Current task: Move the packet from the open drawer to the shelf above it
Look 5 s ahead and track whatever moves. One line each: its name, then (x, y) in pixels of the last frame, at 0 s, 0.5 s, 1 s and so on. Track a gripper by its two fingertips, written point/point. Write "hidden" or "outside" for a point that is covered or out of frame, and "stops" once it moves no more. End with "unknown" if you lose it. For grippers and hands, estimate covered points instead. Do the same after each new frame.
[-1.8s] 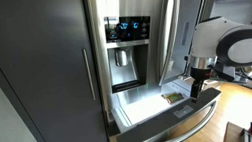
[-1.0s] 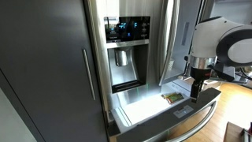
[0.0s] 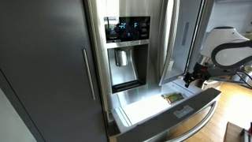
gripper: (198, 85)/(187, 87) (200, 86)/(187, 87) (197, 82)/(185, 81) (191, 83)/(180, 79) (190, 88)/(181, 82) (190, 88)/(180, 82) (190, 91)/(181, 85) (184, 93)/(175, 87) (180, 96)/(172, 90) (178, 98)/(171, 92) (177, 99)/(170, 93)

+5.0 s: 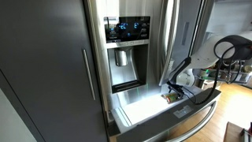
green and orange food packet: (172, 97) (171, 97) (170, 96) (170, 96) (170, 96) (169, 96) (170, 94) (171, 90) (172, 89) (173, 86) (175, 79)
gripper: (177, 99)/(170, 93) (176, 99)/(169, 94) (173, 97)/(170, 94) (174, 96)/(171, 94) (172, 95)/(171, 94) (170, 93)/(170, 93) (171, 91)/(171, 91) (172, 87)/(172, 87) (172, 87)/(172, 87) (174, 83)/(174, 82) (176, 77)/(176, 76)

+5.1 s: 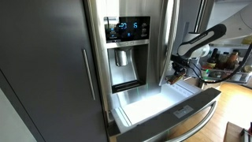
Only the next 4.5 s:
gripper: (176, 75)/(175, 75) (174, 69)/(173, 69) (167, 67)/(167, 67) (163, 69)/(163, 69) (161, 69)/(159, 66) (163, 68)/(158, 62) (174, 67)/(166, 61) (186, 64)/(175, 60) (197, 59)/(185, 57) (203, 54)/(190, 54)

